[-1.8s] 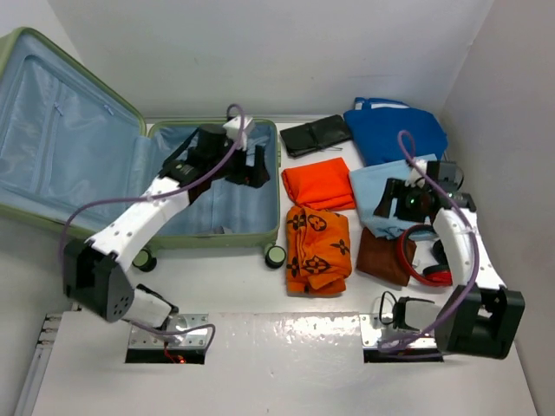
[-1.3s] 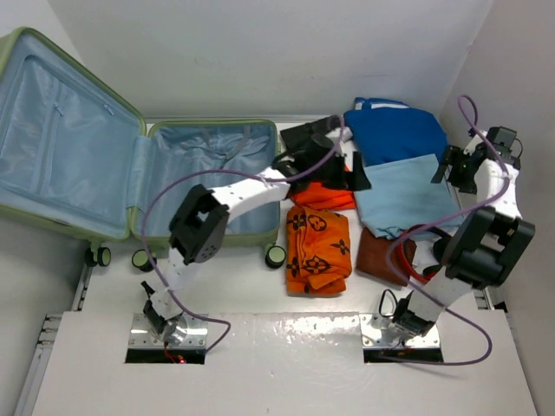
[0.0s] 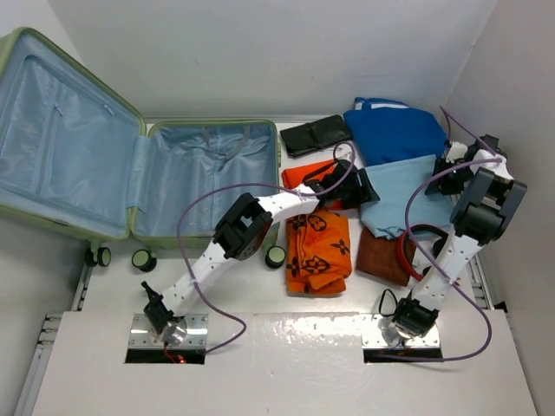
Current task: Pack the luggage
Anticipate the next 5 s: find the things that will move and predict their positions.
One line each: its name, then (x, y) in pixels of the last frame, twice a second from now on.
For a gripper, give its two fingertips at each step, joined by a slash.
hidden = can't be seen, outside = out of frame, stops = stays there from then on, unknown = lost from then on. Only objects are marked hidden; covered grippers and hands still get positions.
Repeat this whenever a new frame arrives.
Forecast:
light blue folded cloth: (404, 196) (403, 197) (392, 183) (342, 166) (266, 157) (232, 158) (204, 164) (198, 166) stops
dark blue garment with white stripe: (395, 136) (395, 136) (395, 136) (395, 136) (395, 136) (395, 136) (395, 136) (395, 136) (396, 136) (405, 142) (407, 170)
robot's left gripper: (365, 202)/(379, 198) (372, 202)/(372, 202) (374, 176)/(374, 176) (313, 152)/(314, 152) (228, 140)/(228, 139) (195, 152)/(195, 152) (166, 161)/(166, 161) (152, 161)/(177, 156) (171, 110)/(202, 111) (218, 120)/(245, 124) (294, 152)/(315, 153)
robot's right gripper: (427, 193)/(434, 194) (423, 192)/(424, 192) (423, 175)/(423, 175) (375, 160)/(375, 160) (295, 156)/(296, 156) (261, 157)/(266, 157) (279, 153)/(293, 155) (331, 145)/(349, 145) (368, 152)/(393, 143) (392, 163)/(398, 162) (364, 198)/(376, 195)

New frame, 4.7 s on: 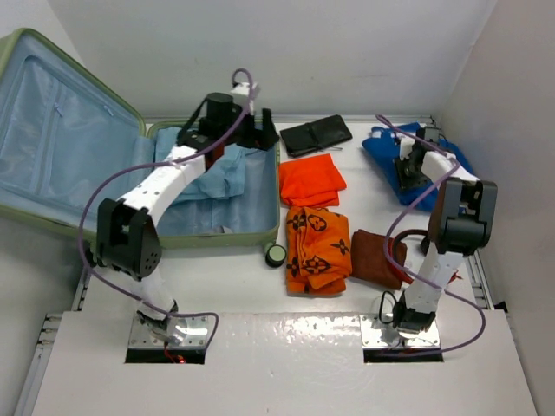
dark blue garment with white stripe: (416, 166) (400, 173) (389, 179) (386, 173) (379, 169) (357, 163) (283, 161) (236, 173) (203, 187) (191, 189) (188, 188)
robot's left gripper: (255, 131)/(279, 137) (312, 163)/(332, 161) (341, 177)/(361, 174) (347, 183)/(366, 180) (353, 180)/(362, 179) (340, 168)/(347, 170) (257, 154)/(264, 155) (207, 189)/(215, 188) (168, 208)/(177, 207) (155, 217)/(164, 215) (107, 179)/(136, 177)
robot's right gripper: (399, 190)/(406, 189) (365, 183)/(377, 182) (409, 187)/(432, 196) (401, 194)/(421, 208) (397, 190)/(398, 191) (377, 182)/(379, 182) (308, 163)/(310, 163) (257, 180)/(259, 180) (228, 206)/(229, 205) (212, 210)/(215, 208) (214, 209)/(224, 203)

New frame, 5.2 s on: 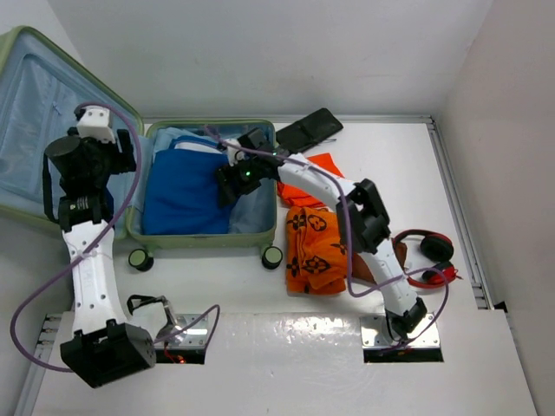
orange towel with black pattern: (317, 250) (317, 250) (317, 250) (317, 245) (318, 228) (314, 189) (269, 172) (240, 187) (248, 191) stops
robot's left gripper: (104, 143)/(131, 145) (202, 164)/(224, 182) (207, 171)/(230, 188) (212, 175)/(235, 192) (209, 175)/(233, 190) (197, 173)/(224, 183) (155, 163)/(185, 162) (163, 165)/(190, 167) (226, 172)/(242, 176) (241, 173)/(256, 174) (236, 178)/(243, 177)
robot's right gripper: (222, 203)/(238, 193) (313, 184)/(333, 182) (331, 250)/(354, 260) (316, 244)/(334, 257) (321, 247)/(323, 248) (329, 182)/(331, 183) (259, 137)/(261, 137) (262, 193)/(265, 194) (262, 195)/(267, 194) (259, 191)/(279, 190) (267, 194)/(273, 194)

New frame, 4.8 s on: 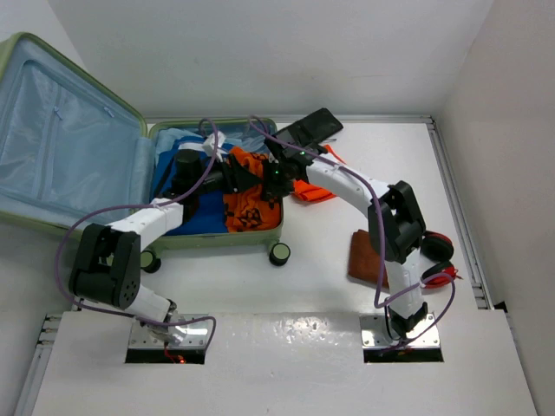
robot's left gripper: (250, 177)/(259, 177) (234, 181)/(239, 180) (233, 166)/(238, 167) (256, 183)/(259, 183) (261, 188)/(265, 189) (254, 178)/(275, 185) (244, 142)/(267, 157) (250, 154)/(271, 168) (311, 158)/(325, 178) (313, 179)/(325, 197) (317, 179)/(330, 199)
robot's right gripper: (266, 197)/(269, 197) (261, 194)/(274, 195) (262, 192)/(273, 193) (258, 191)/(277, 193) (308, 140)/(331, 146) (334, 164)/(357, 168) (367, 214)/(385, 207) (388, 243)/(406, 236) (386, 213)/(404, 212) (390, 207)/(409, 207) (391, 208)/(411, 208)

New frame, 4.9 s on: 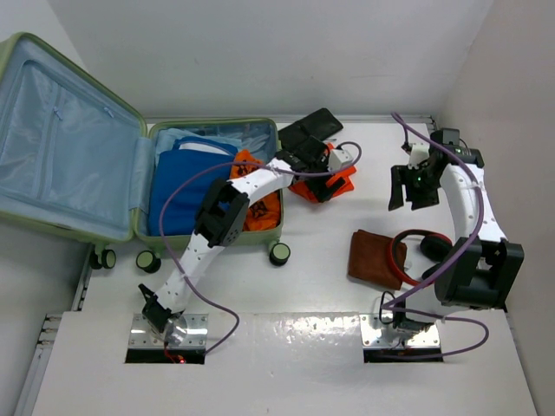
plain orange cloth: (320, 174) (324, 175) (332, 178) (304, 148) (236, 102) (249, 138) (251, 147) stops
red and black headphones: (422, 258) (422, 258) (422, 258) (422, 258) (422, 258) (422, 258) (422, 258) (422, 258) (421, 258) (419, 258) (403, 208)
robot's left gripper: (316, 178)/(330, 198) (317, 183)/(326, 196) (326, 196)/(326, 196) (320, 136)/(320, 136) (228, 91)/(228, 91) (248, 161)/(249, 161) (244, 147)/(256, 162) (226, 74)/(248, 98) (236, 119)/(256, 138) (219, 116)/(243, 133) (213, 117)/(238, 132)
robot's right gripper: (392, 208)/(411, 208) (390, 206)/(409, 206) (389, 203)/(408, 203) (383, 202)/(401, 203) (377, 202)/(395, 202) (376, 201)/(394, 201) (376, 202)/(394, 202) (394, 244)/(407, 235) (385, 262)/(400, 256) (380, 266)/(394, 263) (383, 240)/(383, 240)

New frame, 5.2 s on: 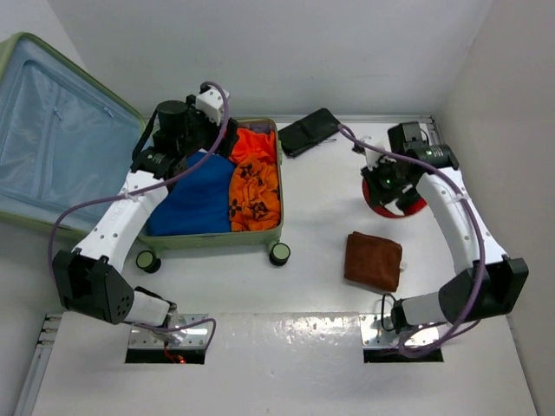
red and black headphones: (396, 187) (308, 142) (238, 146) (234, 151) stops
brown leather pouch: (373, 261) (373, 261) (373, 261) (373, 261) (373, 261) (373, 261) (358, 255) (304, 231) (249, 208) (215, 194) (213, 194)
robot's left gripper: (211, 119)/(236, 134) (170, 118)/(198, 125) (165, 133)/(192, 137) (166, 140)/(192, 144) (183, 138)/(207, 143) (185, 137)/(210, 142) (180, 138)/(205, 143) (166, 143)/(193, 147) (159, 145)/(187, 148) (148, 153)/(177, 154) (143, 149)/(169, 148)
robot's right gripper: (371, 203)/(371, 203) (298, 170)/(298, 170) (240, 178)/(240, 178) (249, 181)/(246, 173) (253, 170)/(253, 149) (342, 256)/(364, 238) (339, 257)/(368, 258) (349, 249)/(350, 249) (246, 169)/(247, 168) (205, 219)/(214, 203) (235, 149)/(245, 139)

